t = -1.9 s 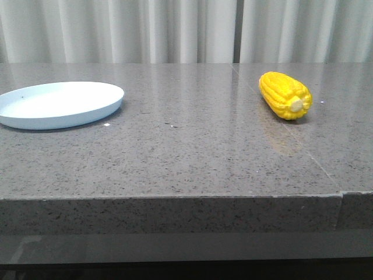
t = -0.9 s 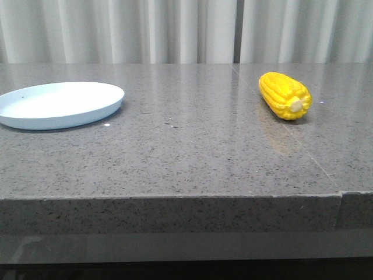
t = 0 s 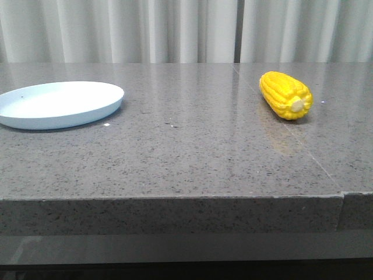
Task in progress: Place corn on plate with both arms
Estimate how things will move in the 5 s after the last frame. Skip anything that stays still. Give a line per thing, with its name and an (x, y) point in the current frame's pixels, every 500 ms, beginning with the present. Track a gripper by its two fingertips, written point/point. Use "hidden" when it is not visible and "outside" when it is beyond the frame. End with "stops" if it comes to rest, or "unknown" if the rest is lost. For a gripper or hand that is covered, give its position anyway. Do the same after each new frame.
light blue plate: (59, 105) (59, 105) (59, 105) (59, 105) (59, 105) (59, 105) (62, 105) (72, 96) (127, 87) (160, 101) (161, 107)
robot's left gripper: outside outside outside outside outside outside/(14, 56) outside/(17, 81) (9, 74)/(11, 74) (82, 21)/(83, 21) (113, 62)/(115, 62) outside

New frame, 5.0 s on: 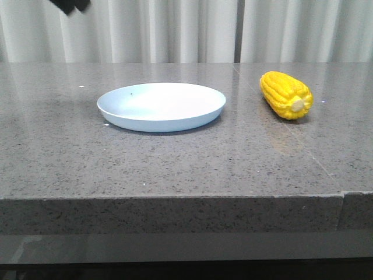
yellow corn cob: (286, 96) (286, 96) (286, 96) (286, 96) (286, 96) (280, 89) (271, 79) (255, 66) (181, 75) (178, 94) (172, 94)
robot's right gripper: outside outside outside outside outside (281, 43)/(323, 56) (265, 78)/(288, 87) (239, 45)/(261, 57) (169, 53)/(191, 68) (165, 74)/(189, 90) outside/(238, 11)

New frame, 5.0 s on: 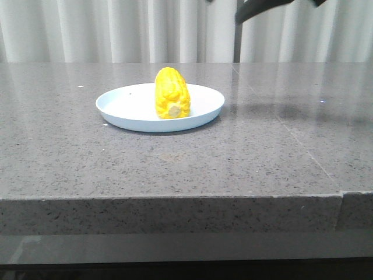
robot's right gripper: outside/(236, 12) outside outside outside outside outside outside outside outside outside outside

